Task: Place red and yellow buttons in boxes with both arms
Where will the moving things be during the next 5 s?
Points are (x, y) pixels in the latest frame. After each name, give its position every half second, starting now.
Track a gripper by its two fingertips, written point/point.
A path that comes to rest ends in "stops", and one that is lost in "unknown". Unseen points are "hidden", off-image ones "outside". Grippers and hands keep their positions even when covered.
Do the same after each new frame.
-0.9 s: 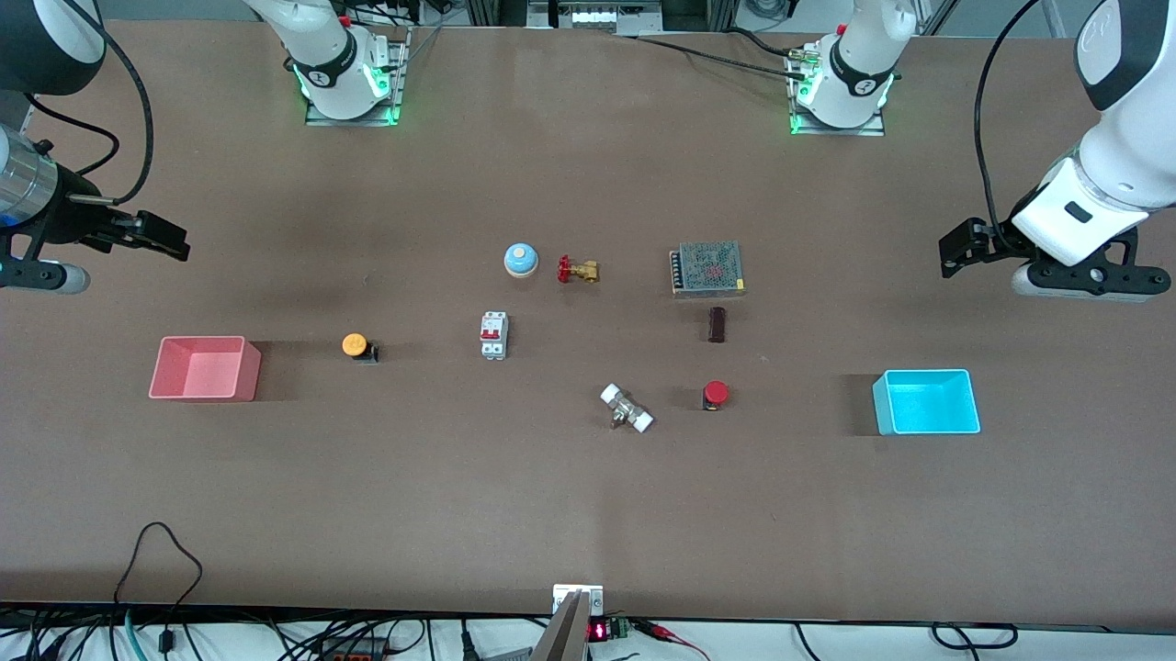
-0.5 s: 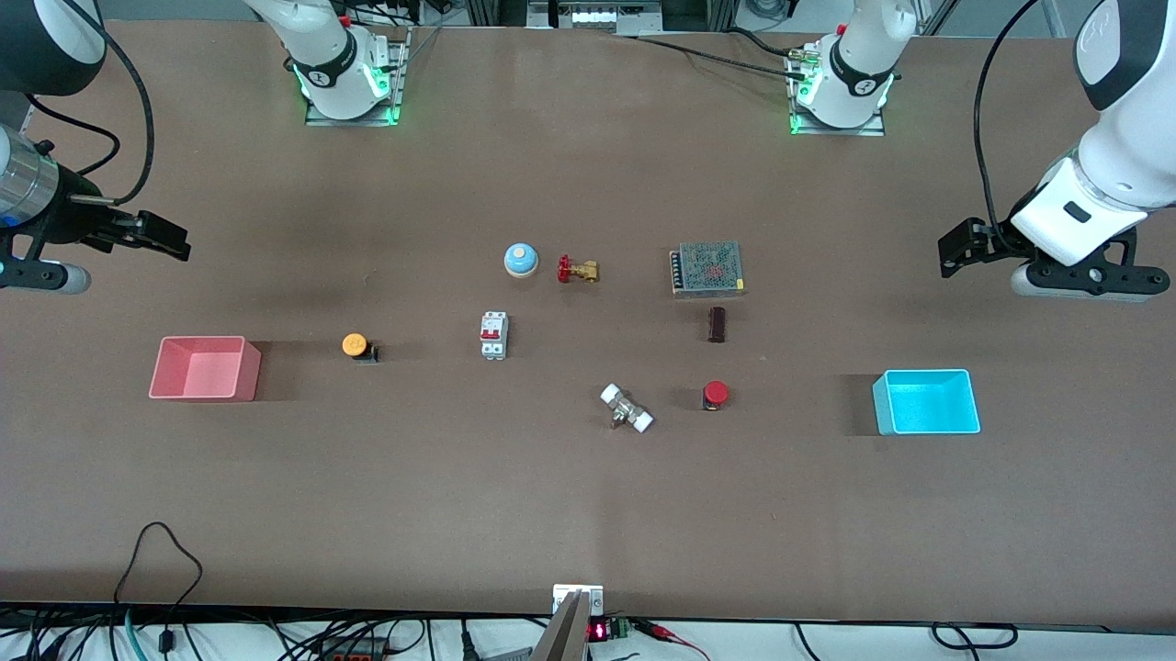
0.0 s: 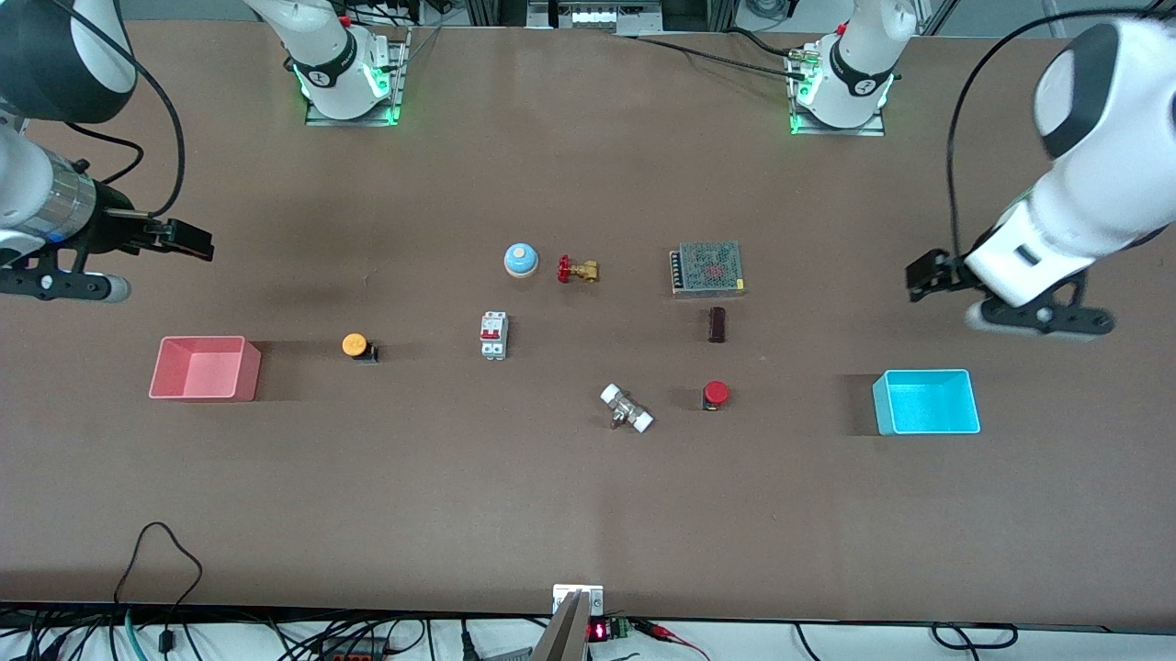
yellow push button: (358, 347) (358, 347) (358, 347) (358, 347) (358, 347) (359, 346) (338, 345) (281, 343) (224, 342) (196, 347) (188, 356)
red push button: (715, 395) (715, 395) hidden hidden hidden hidden (828, 395) (865, 397) (901, 398) (920, 398) (925, 398)
robot's left gripper: (910, 298)/(980, 305) (780, 365)/(842, 368) (698, 402)/(752, 409) (685, 399)/(735, 402) (692, 400)/(724, 402) (724, 414)/(745, 414) (885, 403)/(908, 403) (926, 403)/(947, 402) (910, 403)/(930, 402) (904, 401)/(947, 399) (936, 369)/(1000, 370)
robot's right gripper: (141, 249)/(208, 254) (221, 291)/(280, 295) (282, 324)/(335, 329) (313, 340)/(363, 343) (328, 348)/(377, 349) (336, 352)/(382, 351) (350, 353)/(372, 353) (315, 356)/(338, 356) (212, 351)/(237, 351) (190, 355)/(214, 356) (183, 363)/(207, 363)

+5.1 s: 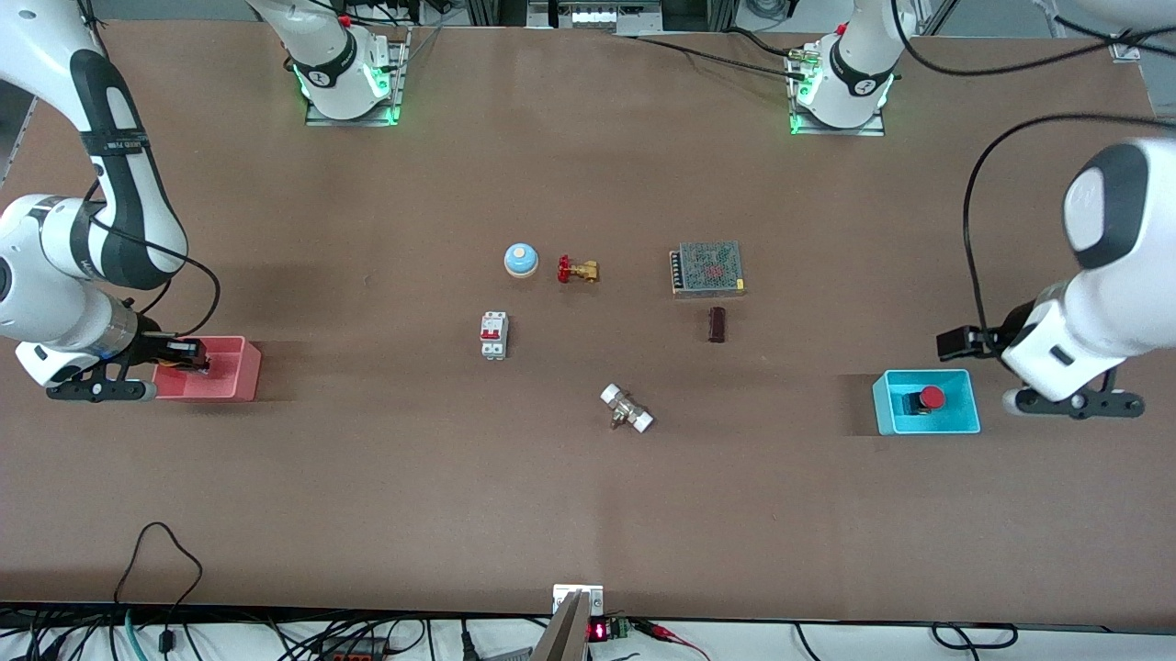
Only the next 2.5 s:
yellow push button: (186, 358) (196, 364) (207, 369) stops
robot's left gripper: (943, 356)/(1010, 357) (967, 309)/(1041, 309) (972, 256)/(1045, 258) stops
robot's right gripper: (179, 363)/(202, 363) (189, 372)/(211, 372) (189, 372)/(217, 373) (173, 372)/(224, 373) (138, 344)/(200, 340) (132, 255)/(203, 252)

